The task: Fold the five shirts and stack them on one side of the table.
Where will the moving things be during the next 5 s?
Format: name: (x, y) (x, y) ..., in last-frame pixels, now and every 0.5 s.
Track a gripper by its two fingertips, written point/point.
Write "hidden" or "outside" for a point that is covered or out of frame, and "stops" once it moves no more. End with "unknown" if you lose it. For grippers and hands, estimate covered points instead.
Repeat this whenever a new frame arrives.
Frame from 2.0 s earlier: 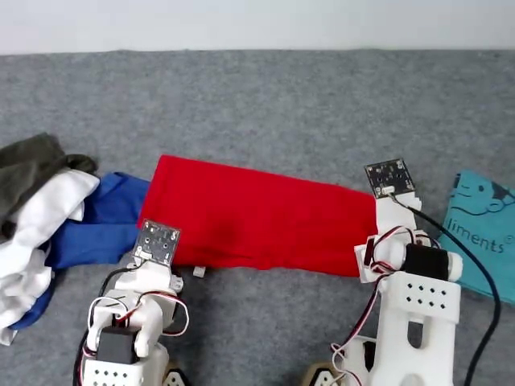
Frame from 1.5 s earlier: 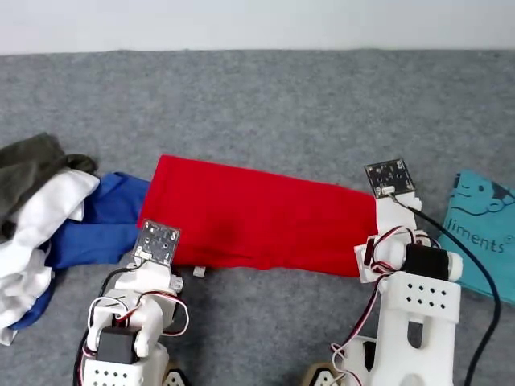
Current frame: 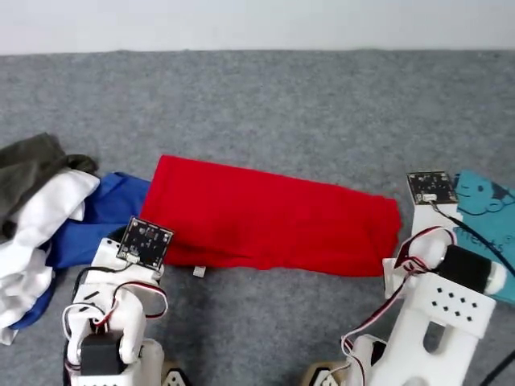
blue shirt: (85, 237) (85, 237) (83, 237) (77, 235) (72, 235) stops
left gripper: (148, 251)/(119, 232) (129, 232)/(107, 214) (111, 218)/(93, 201) (96, 224)/(72, 208) (89, 212)/(64, 196) (136, 214)/(113, 192) (167, 222)/(145, 198) (165, 226)/(145, 206) (158, 228)/(146, 217) (153, 227)/(147, 221) (154, 230)/(145, 224)

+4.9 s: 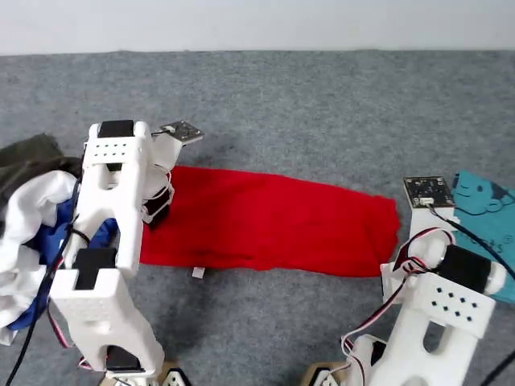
red shirt: (262, 223) (262, 224) (261, 225) (261, 225) (260, 225) (259, 223) (276, 223) (296, 224) (320, 221) (320, 227) (318, 230)
left gripper: (153, 228)/(146, 223) (156, 238)/(142, 227) (159, 247)/(137, 231) (173, 221)/(143, 201) (172, 223)/(152, 210) (169, 209)/(160, 203) (210, 204)/(204, 200) (262, 203)/(256, 198) (318, 216)/(313, 210) (350, 224)/(339, 209) (311, 210)/(299, 191)
right gripper: (402, 262)/(414, 263) (402, 262)/(414, 263) (402, 262)/(414, 263) (402, 262)/(414, 263) (402, 262)/(414, 263) (407, 258)/(418, 259) (422, 259)/(434, 261) (440, 262)/(451, 264) (446, 265)/(457, 267) stops

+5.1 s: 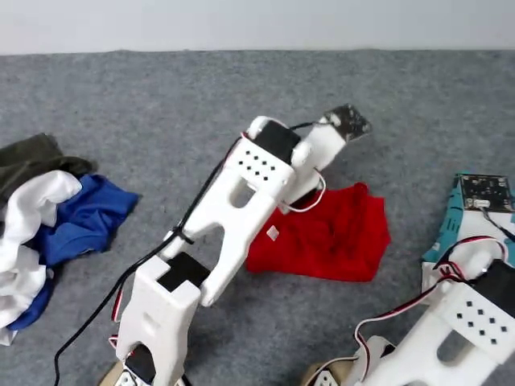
red shirt: (317, 230) (320, 236) (322, 238) (321, 239) (321, 240) (321, 240) (323, 240) stops
left gripper: (299, 206)/(288, 187) (327, 253)/(321, 233) (315, 244)/(308, 224) (325, 266)/(319, 247) (322, 251)/(314, 232) (211, 171)/(196, 163) (165, 165)/(151, 159) (129, 159)/(114, 155) (127, 160)/(113, 156) stops
right gripper: (446, 265)/(457, 267) (446, 265)/(457, 267) (446, 265)/(457, 267) (446, 264)/(458, 266) (447, 264)/(458, 265) (388, 240)/(404, 236) (385, 236)/(401, 232) (380, 227)/(396, 221) (384, 211)/(399, 205) (373, 217)/(398, 208) (364, 232)/(394, 221)

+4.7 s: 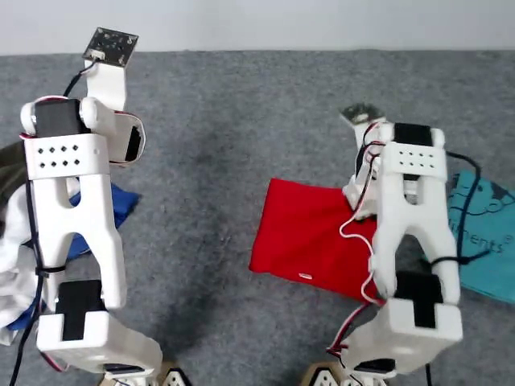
red shirt: (327, 239) (327, 241) (327, 242) (327, 242) (331, 236) (335, 230) (338, 222) (337, 205) (336, 195) (334, 195) (328, 193)
left gripper: (126, 161)/(111, 157) (124, 161)/(109, 157) (122, 162)/(108, 158) (121, 164)/(106, 160) (121, 171)/(106, 167) (121, 178)/(106, 174) (121, 183)/(106, 179) stops
right gripper: (361, 222)/(394, 211) (366, 239)/(393, 227) (370, 255)/(392, 244) (374, 265)/(391, 254) (376, 246)/(389, 237) (378, 227)/(388, 221) (377, 207)/(384, 202) (363, 180)/(370, 177) (342, 167)/(366, 167) (324, 193)/(362, 194) (317, 206)/(344, 211)

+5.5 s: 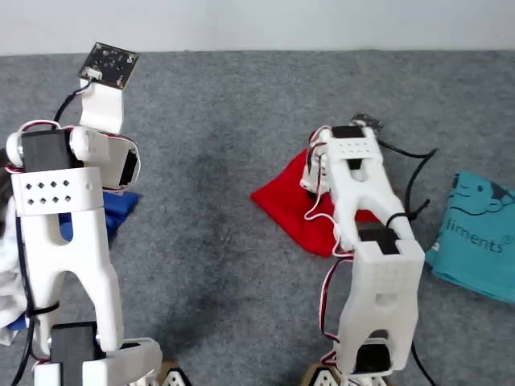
red shirt: (327, 190) (360, 198) (439, 187) (458, 199) (476, 211) (494, 224) (488, 225) stops
left gripper: (121, 185)/(106, 180) (121, 185)/(106, 180) (121, 185)/(106, 180) (121, 185)/(106, 180) (121, 185)/(106, 180) (121, 185)/(106, 180) (120, 186)/(105, 181) (115, 191)/(101, 186) (58, 206)/(42, 201) (96, 235)/(68, 217) (94, 227)/(78, 217)
right gripper: (319, 201)/(330, 205) (373, 197)/(383, 199) (448, 183)/(458, 184) (468, 194)/(477, 195) (487, 204)/(495, 206) (507, 214)/(513, 217) (439, 232)/(481, 228) (471, 195)/(495, 195) (439, 244)/(456, 245) (430, 257)/(446, 259) (431, 262)/(445, 263)

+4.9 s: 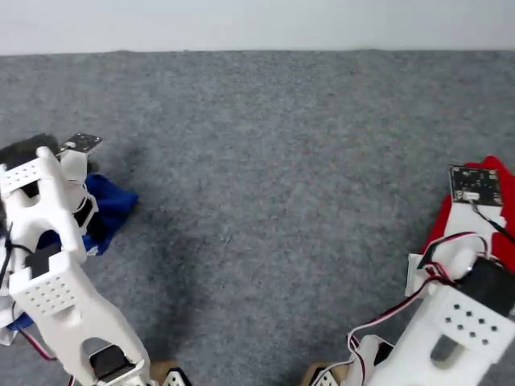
blue shirt: (70, 235) (67, 213) (97, 149) (198, 185) (251, 210) (225, 217) (192, 221) stops
white shirt: (23, 246) (23, 246) (39, 253) (47, 253) (51, 253) stops
left gripper: (100, 240)/(82, 228) (69, 179)/(63, 175) (82, 68)/(75, 66) (188, 115)/(181, 111) (220, 148)/(214, 143) (150, 158)/(138, 154) (138, 174)/(106, 164) (232, 222)/(211, 197) (272, 241)/(256, 212) (277, 241)/(263, 214) (269, 234)/(263, 227)
right gripper: (430, 262)/(444, 264) (435, 259)/(447, 261) (435, 259)/(447, 261) (434, 260)/(446, 262) (432, 262)/(445, 263) (430, 262)/(443, 264) (429, 263)/(442, 265) (424, 268)/(437, 269) stops

